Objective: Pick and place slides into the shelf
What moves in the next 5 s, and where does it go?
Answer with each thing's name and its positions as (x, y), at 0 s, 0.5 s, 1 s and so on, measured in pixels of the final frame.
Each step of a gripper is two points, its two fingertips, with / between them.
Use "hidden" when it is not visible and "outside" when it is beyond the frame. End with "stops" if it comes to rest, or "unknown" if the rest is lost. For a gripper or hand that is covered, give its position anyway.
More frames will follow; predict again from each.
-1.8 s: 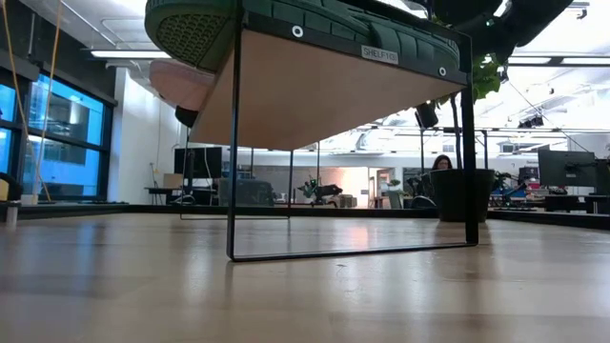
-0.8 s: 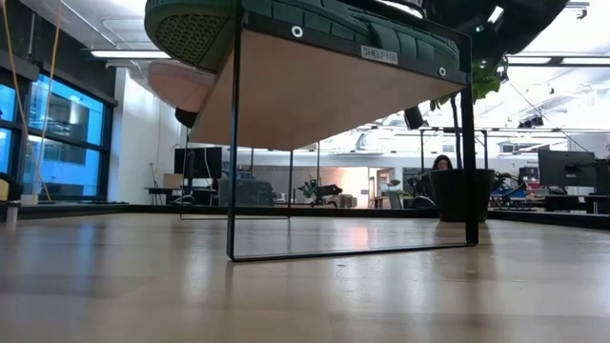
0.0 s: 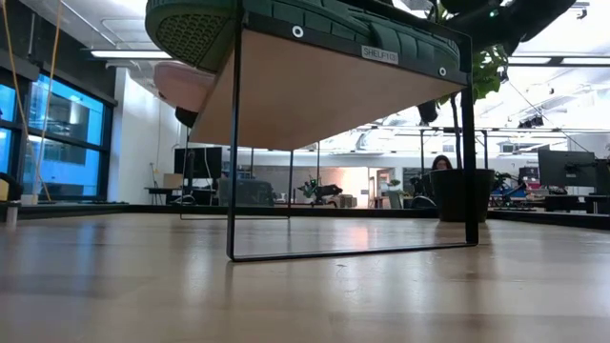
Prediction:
robot's right gripper: (352, 83)/(354, 89) (360, 81)/(362, 88) (361, 79)/(363, 86) (360, 78)/(366, 92) (376, 66)/(387, 89) outside/(414, 11) outside outside outside outside outside

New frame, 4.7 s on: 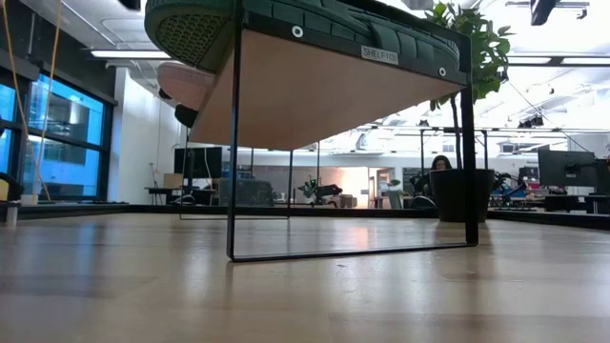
robot's left gripper: outside outside outside outside (167, 26)/(160, 20) (155, 48)/(146, 44) (152, 41)/(143, 37) stops
robot's right gripper: outside outside outside outside outside outside outside outside outside outside (494, 13)/(494, 13)

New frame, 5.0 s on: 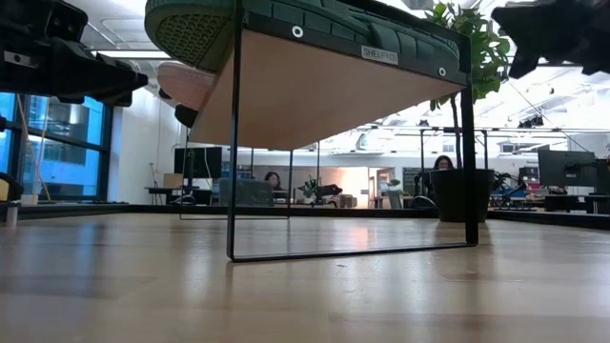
robot's right gripper: (494, 13)/(494, 13) (486, 70)/(486, 70) (481, 80)/(481, 80) stops

